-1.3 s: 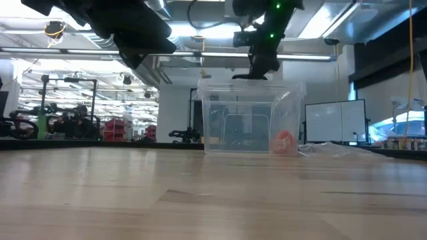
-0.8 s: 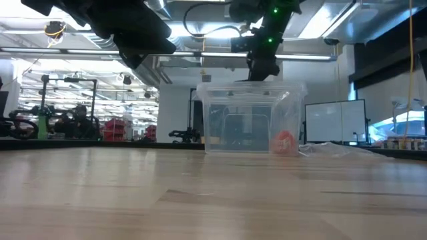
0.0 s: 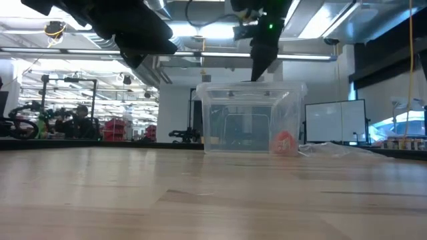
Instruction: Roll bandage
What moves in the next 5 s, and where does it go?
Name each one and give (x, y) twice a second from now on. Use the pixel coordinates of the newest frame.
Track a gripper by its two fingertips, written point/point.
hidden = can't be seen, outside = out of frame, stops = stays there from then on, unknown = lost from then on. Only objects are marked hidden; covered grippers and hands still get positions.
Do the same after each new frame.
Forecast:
robot's left gripper: (176, 50)/(171, 38) (185, 45)/(182, 34) (187, 14)/(186, 12) (163, 6)/(163, 6) (136, 27)/(136, 26) (124, 30)/(124, 30) (117, 43)/(117, 43) (107, 48)/(107, 47) (108, 52)/(108, 52) stops
robot's right gripper: (253, 82)/(254, 79) (263, 21)/(264, 25) outside/(278, 7) (310, 3)/(307, 11) (323, 24)/(323, 25) (327, 45)/(327, 45) (327, 59)/(327, 59) (327, 66)/(327, 66) (331, 55)/(330, 55) (330, 70)/(329, 71) (329, 75)/(328, 75)

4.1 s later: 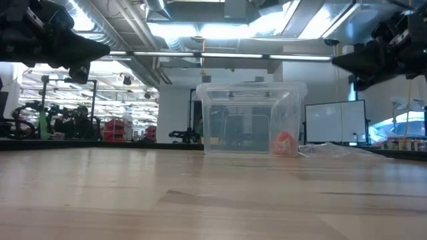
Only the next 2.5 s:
robot's right gripper: (332, 58)/(332, 59) (329, 74)/(329, 74) stops

